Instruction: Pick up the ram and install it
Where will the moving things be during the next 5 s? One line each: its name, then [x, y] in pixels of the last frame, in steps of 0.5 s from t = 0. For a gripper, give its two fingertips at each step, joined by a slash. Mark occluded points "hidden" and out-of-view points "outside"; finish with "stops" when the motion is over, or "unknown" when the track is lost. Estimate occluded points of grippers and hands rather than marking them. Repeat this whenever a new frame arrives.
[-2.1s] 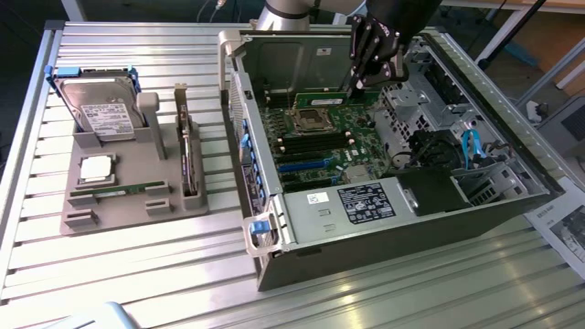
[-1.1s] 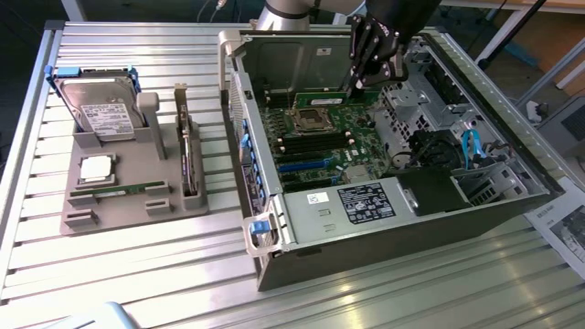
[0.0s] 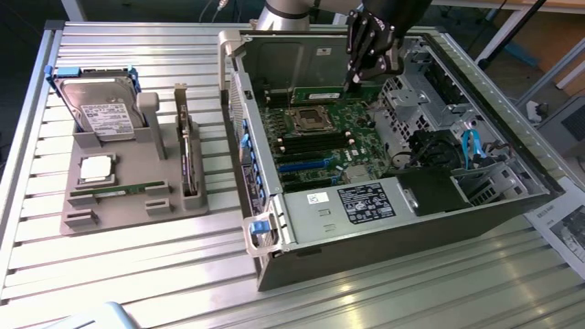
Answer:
green RAM stick: [334, 94] [334, 94] [334, 95] [335, 97] [337, 101] [336, 105] [335, 108] [333, 112] [331, 116] [329, 121] [327, 125]
black robot gripper: [348, 92]/[346, 88] [349, 92]/[347, 88] [349, 93]/[347, 88] [349, 96]/[347, 91] [353, 100]/[351, 96] [351, 104]/[350, 99] [350, 107]/[348, 103] [348, 111]/[346, 107] [346, 114]/[344, 110] [344, 119]/[342, 114] [342, 123]/[340, 118]

